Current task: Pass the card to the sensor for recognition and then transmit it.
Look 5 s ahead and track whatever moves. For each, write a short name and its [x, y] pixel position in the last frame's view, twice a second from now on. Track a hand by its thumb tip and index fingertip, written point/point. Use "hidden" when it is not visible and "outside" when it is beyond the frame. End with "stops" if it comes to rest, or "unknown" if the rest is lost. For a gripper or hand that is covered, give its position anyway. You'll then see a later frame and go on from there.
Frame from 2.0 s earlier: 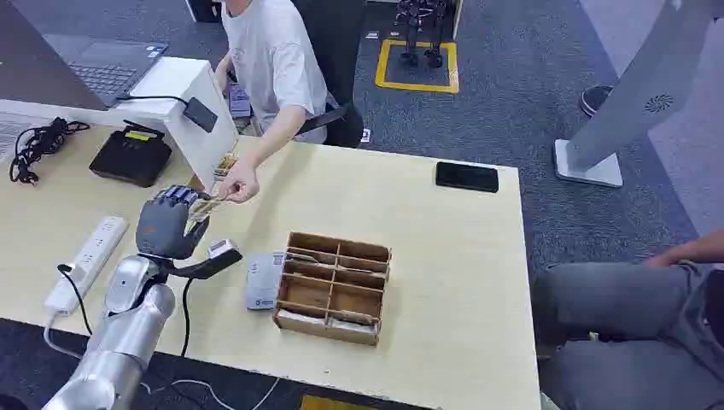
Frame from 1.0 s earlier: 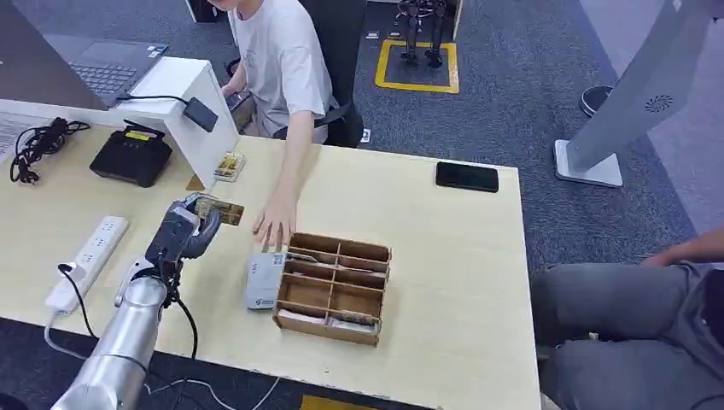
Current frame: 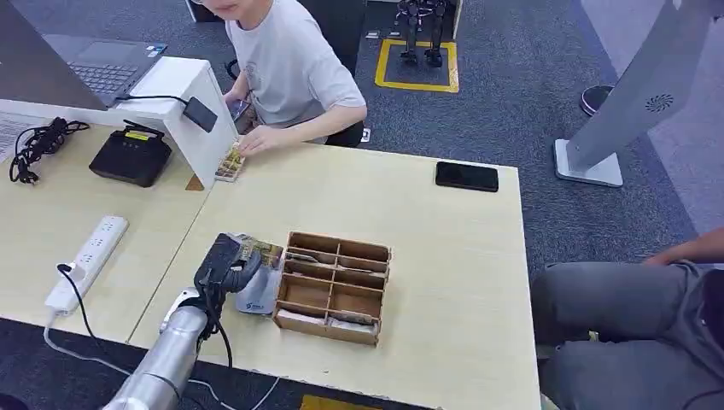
gold printed card: [259, 250] [261, 255] [257, 256] [241, 259] [236, 260] [231, 244] [216, 199] [203, 165] [210, 162] [212, 169] [214, 169]
gold printed card: [232, 161] [294, 239] hidden [301, 316] [303, 318] [305, 319] [311, 321] stops
grey card reader: [259, 284] [261, 287] [261, 287] [264, 287] [266, 287] [269, 287] [273, 285] [276, 284] [257, 279] [246, 265] [249, 267]
wooden compartment organizer: [333, 288] [333, 288] [333, 288] [335, 289] [336, 289] [338, 289] [345, 290] stops
smartphone with lit screen: [236, 109] [228, 100] [224, 87] [225, 90] [227, 93] [230, 98] [230, 102] stops
five-fingered robot hand: [257, 253]/[243, 238] [260, 256]/[247, 242] [255, 257]/[241, 243] [239, 264]/[231, 248] [237, 263]/[233, 248] [232, 246]/[227, 232] [217, 201]/[200, 190] [203, 168]/[178, 156] [207, 163]/[185, 149] [215, 172]/[209, 162] [217, 177]/[207, 156]
human hand handling cards on the right: [240, 147]/[236, 152] [294, 224]/[299, 230] [287, 299]/[291, 310] [284, 273]/[285, 284] [272, 203]/[269, 214] [265, 177]/[265, 189] [268, 199]/[270, 211] [265, 245]/[282, 251] [251, 247]/[274, 271] [257, 240]/[265, 253] [238, 195]/[241, 206]
human hand holding phone on the left: [230, 99]/[226, 106] [225, 89]/[224, 97] [221, 77]/[218, 87] [221, 80]/[220, 90] [223, 84]/[224, 94] [226, 90]/[226, 100] [228, 95]/[227, 104] stops
human operator hand with controller: outside outside outside outside outside outside outside [691, 377]/[679, 372] [682, 367]/[664, 375] [690, 366]/[672, 373] [703, 372]/[683, 378]

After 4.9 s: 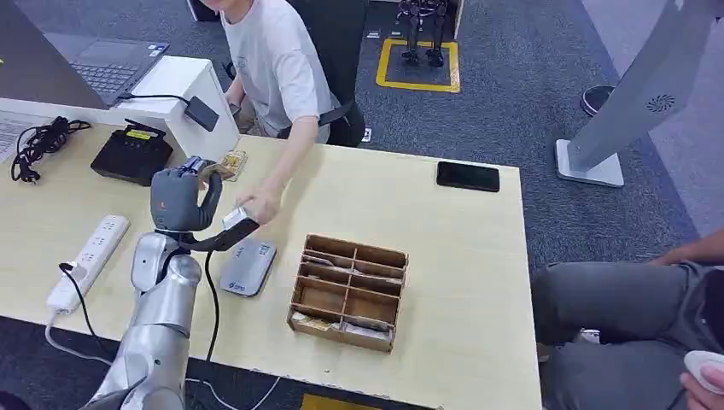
gold printed card: [214, 170] [215, 163] [236, 161] [231, 164] stops
smartphone with lit screen: [231, 108] [228, 104] [219, 79] [202, 53] [188, 41] [193, 46] [199, 47] [204, 43] [212, 43] [220, 43] [224, 43]
five-fingered robot hand: [215, 174]/[210, 163] [226, 187]/[191, 129] [230, 179]/[182, 119] [233, 201]/[191, 141] [273, 283]/[257, 216] [272, 352]/[269, 294] [281, 394]/[290, 342] [305, 396]/[324, 345] [315, 371]/[324, 318] [324, 346]/[325, 290] [327, 332]/[325, 273]
human hand handling cards on the right: [240, 204]/[244, 216] [231, 157]/[230, 164] [248, 154]/[246, 163] [239, 154]/[239, 166] [237, 153]/[239, 168] [240, 154]/[239, 168] stops
human hand holding phone on the left: [231, 100]/[228, 110] [230, 97]/[227, 108] [217, 70]/[215, 79] [196, 43]/[192, 51] [188, 35]/[182, 45] [194, 38]/[189, 49] [203, 37]/[195, 50] [217, 31]/[201, 46] [225, 29]/[210, 45] [234, 27]/[219, 43] [235, 27]/[223, 42]
human operator hand with controller: [704, 370]/[683, 377] [702, 378]/[682, 379] [720, 385]/[712, 385] outside outside outside outside outside outside outside outside

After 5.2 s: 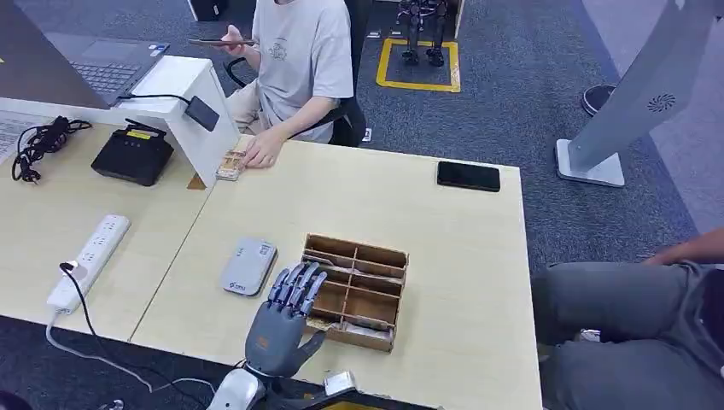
smartphone with lit screen: [222, 43] [218, 43] [215, 43] [213, 41] [218, 34] [227, 24] stops
five-fingered robot hand: [324, 333]/[325, 273] [318, 340]/[321, 280] [315, 351]/[321, 292] [313, 360]/[321, 302] [315, 362]/[321, 303] [317, 357]/[319, 297] [310, 354]/[312, 294] [308, 352]/[310, 293] [307, 351]/[311, 293] [308, 353]/[312, 295] [310, 356]/[314, 296]
human hand holding phone on the left: [231, 27]/[222, 43] [224, 29]/[214, 46] [218, 31]/[207, 48] [216, 31]/[204, 49] [226, 27]/[210, 41] [238, 16]/[217, 31] stops

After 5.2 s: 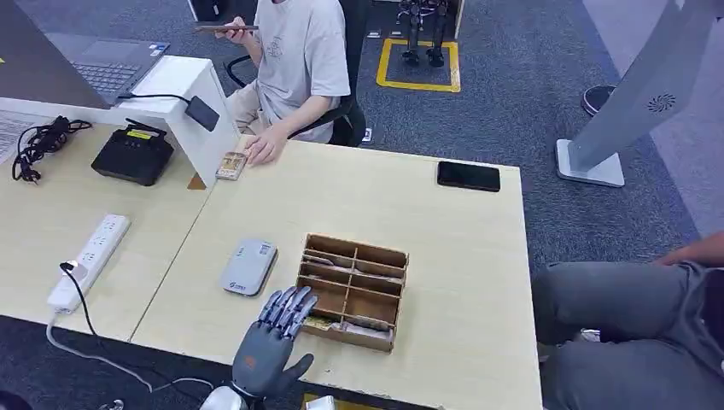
gold printed card: [315, 322] [312, 327] [310, 332] [323, 340] [326, 341] [327, 340] [324, 334] [309, 308] [296, 285] [284, 216] [268, 187]
smartphone with lit screen: [226, 27] [227, 25] [228, 23] [226, 31] [225, 33] [225, 34] [225, 39] [224, 42] [226, 48] [231, 103] [229, 102]
white round controller: hidden hidden hidden hidden hidden hidden hidden hidden hidden [714, 299] [702, 309]
five-fingered robot hand: [311, 357]/[315, 297] [307, 347]/[308, 311] [302, 338]/[301, 326] [318, 344]/[318, 333] [323, 345]/[324, 334] [324, 345]/[325, 333] [320, 338]/[321, 327] [298, 315]/[299, 304] [283, 294]/[284, 284] [273, 228]/[274, 219] [259, 195]/[258, 185]
human hand handling cards on the right: [247, 147]/[248, 162] [240, 118]/[237, 121] [233, 89]/[226, 80] [232, 42]/[222, 35] [235, 37]/[224, 30] [235, 38]/[225, 31] [234, 42]/[224, 35] [240, 44]/[231, 44] [249, 96]/[241, 99] [284, 140]/[283, 147] [269, 144]/[265, 159]
human hand holding phone on the left: [238, 18]/[216, 34] [239, 17]/[217, 31] [241, 16]/[218, 28] [235, 20]/[218, 35] [234, 20]/[217, 37] [236, 20]/[218, 37] [232, 26]/[219, 42] [230, 30]/[222, 44] [225, 35]/[221, 49] [226, 93]/[223, 101] [225, 91]/[222, 100]
human operator hand with controller: outside outside outside outside outside outside outside outside outside [708, 298]/[690, 305] [695, 308]/[675, 316]

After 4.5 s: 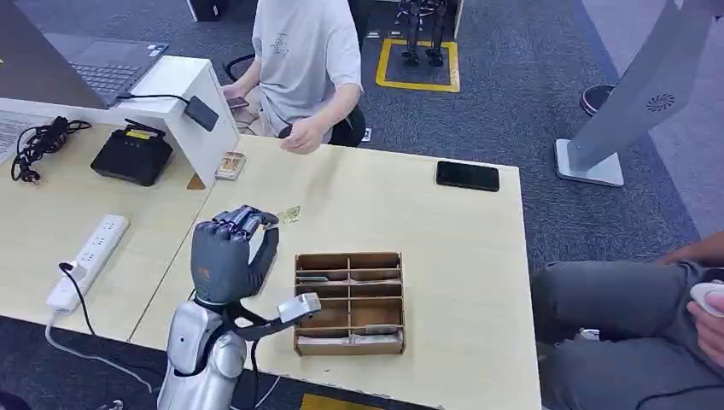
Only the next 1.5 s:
gold printed card: [284, 216] [268, 187] [256, 158] [251, 137]
smartphone with lit screen: [231, 103] [229, 102] [226, 84] [222, 49]
white round controller: [714, 299] [702, 309] [695, 315] hidden
five-fingered robot hand: [273, 228]/[274, 219] [259, 195]/[258, 185] [252, 182]/[238, 155] [253, 196]/[216, 134]
human hand handling cards on the right: [284, 140]/[283, 147] [269, 144]/[265, 159] [256, 142]/[250, 157] [248, 133]/[240, 139]
human hand holding phone on the left: [226, 93]/[223, 101] [225, 91]/[222, 100] [224, 72]/[221, 83] [223, 36]/[219, 50]
human operator hand with controller: [708, 298]/[690, 305] [695, 308]/[675, 316] [688, 314]/[666, 323] outside

